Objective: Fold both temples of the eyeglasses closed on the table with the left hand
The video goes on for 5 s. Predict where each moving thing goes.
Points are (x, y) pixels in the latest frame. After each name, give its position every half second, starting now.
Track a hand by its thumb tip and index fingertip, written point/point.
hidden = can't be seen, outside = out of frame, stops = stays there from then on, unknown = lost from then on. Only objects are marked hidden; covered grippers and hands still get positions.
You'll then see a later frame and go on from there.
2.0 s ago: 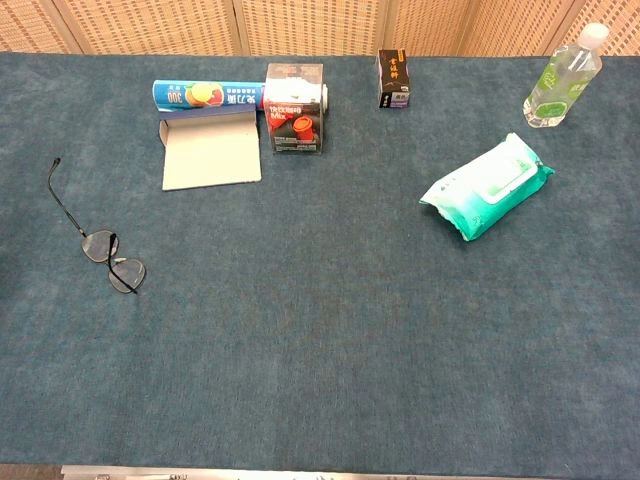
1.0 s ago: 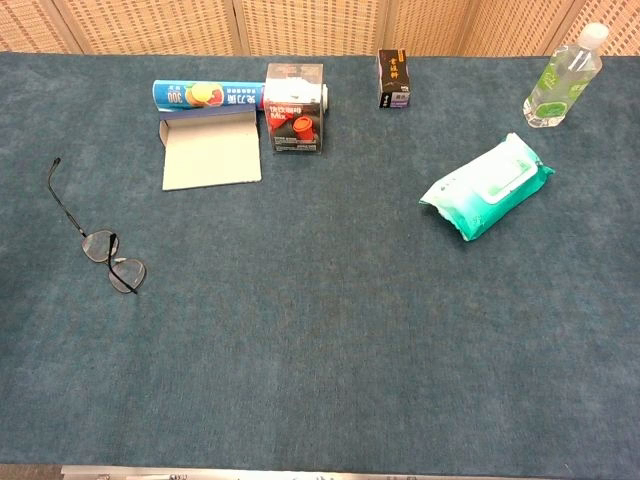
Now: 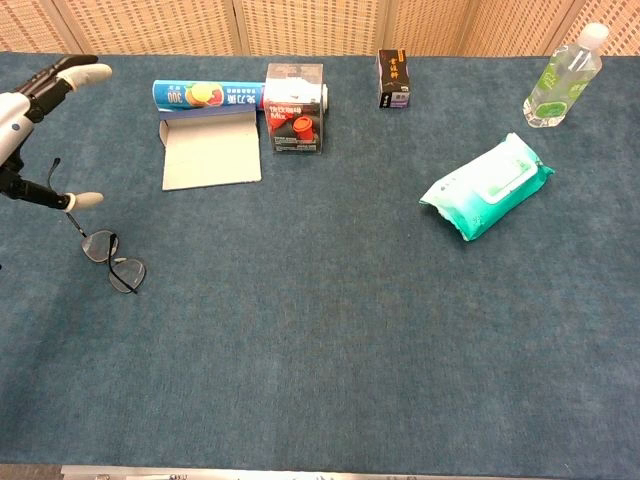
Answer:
thin black-framed eyeglasses: (105, 246) (105, 246) (105, 246) (100, 244) (89, 231) (90, 227) (90, 227) (90, 227) (93, 226) (97, 227) (98, 229)
white and black robot hand: (101, 197)/(109, 71) (108, 189)/(119, 76) (86, 188)/(96, 84) (58, 199)/(66, 95) (29, 201)/(28, 97) (27, 203)/(22, 91) outside outside (44, 166)/(40, 69) (69, 181)/(72, 90) (88, 195)/(96, 110)

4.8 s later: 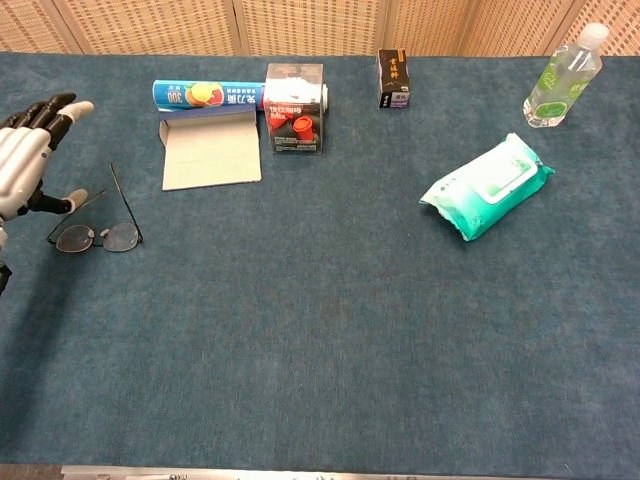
white and black robot hand: (85, 192)/(92, 106) (94, 200)/(103, 117) (102, 208)/(115, 129) (107, 212)/(122, 134) (95, 201)/(107, 116) (64, 177)/(65, 72) (68, 164)/(63, 39) (128, 169)/(143, 41) (165, 181)/(189, 49) (183, 183)/(208, 60) (167, 178)/(187, 61)

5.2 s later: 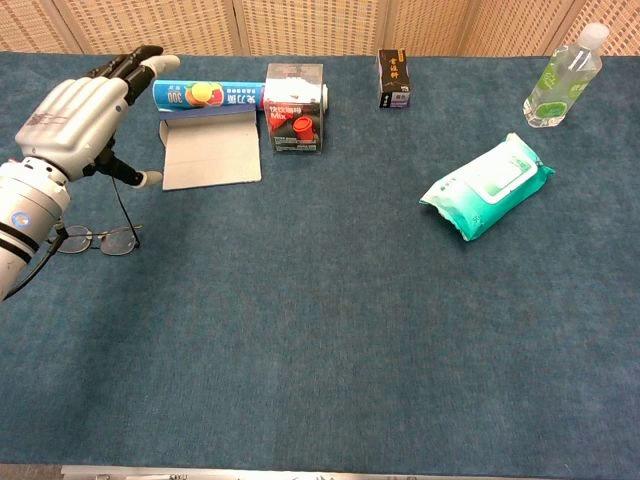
white and black robot hand: (160, 176)/(178, 61) (135, 180)/(144, 69) (117, 182)/(122, 73) (107, 182)/(109, 76) (102, 184)/(102, 77) (85, 187)/(81, 68) (78, 193)/(75, 79) (67, 199)/(66, 92) (74, 212)/(77, 112) (86, 222)/(92, 127) (84, 219)/(87, 124)

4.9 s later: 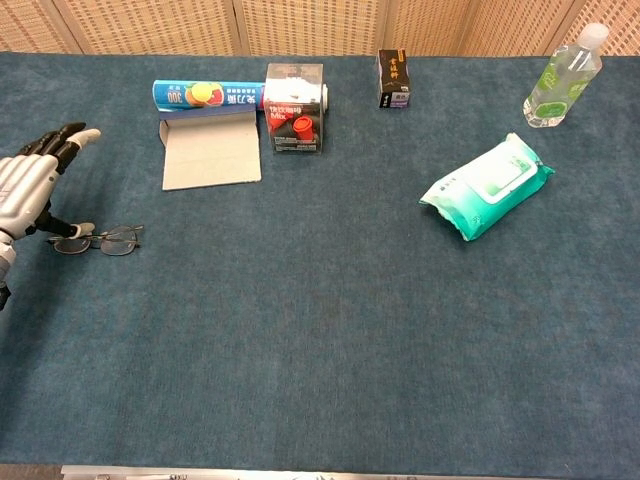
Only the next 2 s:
white and black robot hand: (93, 226)/(99, 134) (49, 193)/(37, 82) outside outside outside

